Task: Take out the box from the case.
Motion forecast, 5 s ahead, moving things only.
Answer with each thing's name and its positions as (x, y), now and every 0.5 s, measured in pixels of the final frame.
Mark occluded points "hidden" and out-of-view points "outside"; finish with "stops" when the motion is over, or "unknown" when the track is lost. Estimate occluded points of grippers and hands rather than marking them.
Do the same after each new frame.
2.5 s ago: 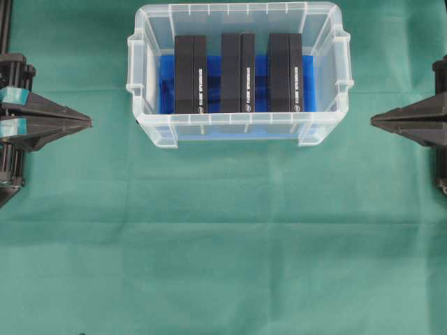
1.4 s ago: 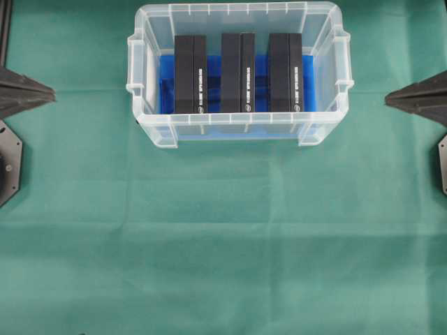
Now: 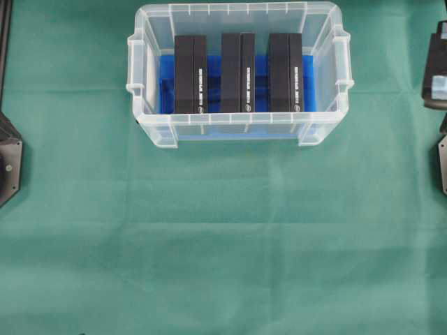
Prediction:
robot's left gripper: (4, 135) (14, 122) (7, 111) (6, 87) (10, 61) (16, 61) (15, 59) (16, 59) (17, 59) (22, 58) (22, 58)
robot's right gripper: outside (443, 111) (442, 103) (443, 67) (437, 32) (436, 31) (438, 26) (438, 27) (434, 28) (377, 28) (323, 26)

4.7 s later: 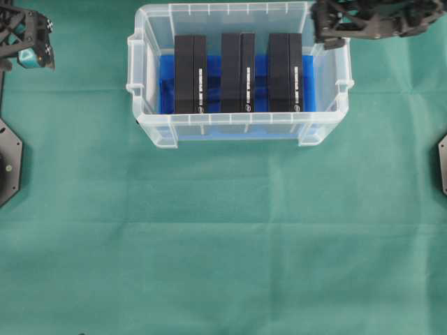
robot's right gripper: (355, 25) (307, 29) (262, 36) (231, 40) (233, 45) (233, 45) (232, 47) (233, 53) (235, 65) stops

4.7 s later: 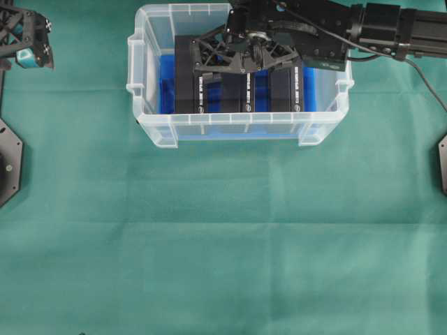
black rectangular box: (238, 77) (238, 77) (238, 77) (240, 77) (241, 73) (242, 63) (242, 51) (242, 38) (242, 34) (242, 31) (242, 29)
robot's right gripper: (237, 64) (237, 66) (238, 71) (239, 70) (237, 68) (236, 51) (239, 20) (241, 3) outside stops

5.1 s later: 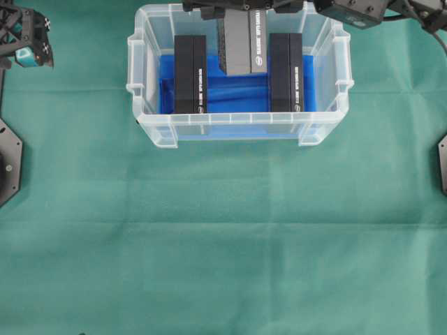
black rectangular box: (242, 29) (242, 56) (242, 110) (243, 179) (244, 212) (246, 223) (249, 234) (246, 238) (248, 233) stops
robot's right gripper: outside (238, 22) (237, 78) (243, 156) (251, 212) (253, 208) (251, 223) (243, 232) (246, 225) stops

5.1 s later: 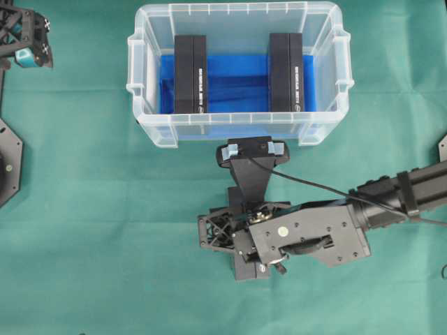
black rectangular box: (249, 233) (248, 223) stops
robot's right gripper: (247, 222) (250, 212) (243, 213) (249, 201) (249, 194) (313, 195) (393, 167) (432, 153) (421, 91) (428, 38) (426, 36)

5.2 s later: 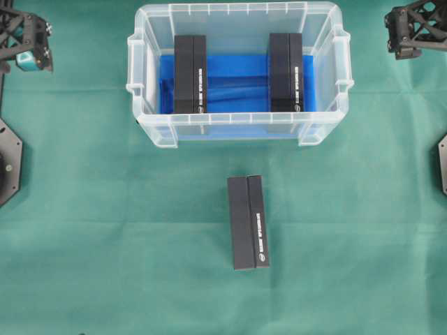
robot's left gripper: (20, 61) (64, 50) (137, 42) (183, 50) (182, 51) (181, 51) (179, 53) (178, 54) (191, 66) (190, 72) (187, 73)
robot's right gripper: (425, 36) (422, 34) (418, 32) (419, 31) (418, 30) (417, 30) (416, 29) (415, 28) (414, 29) (416, 31) (412, 29)

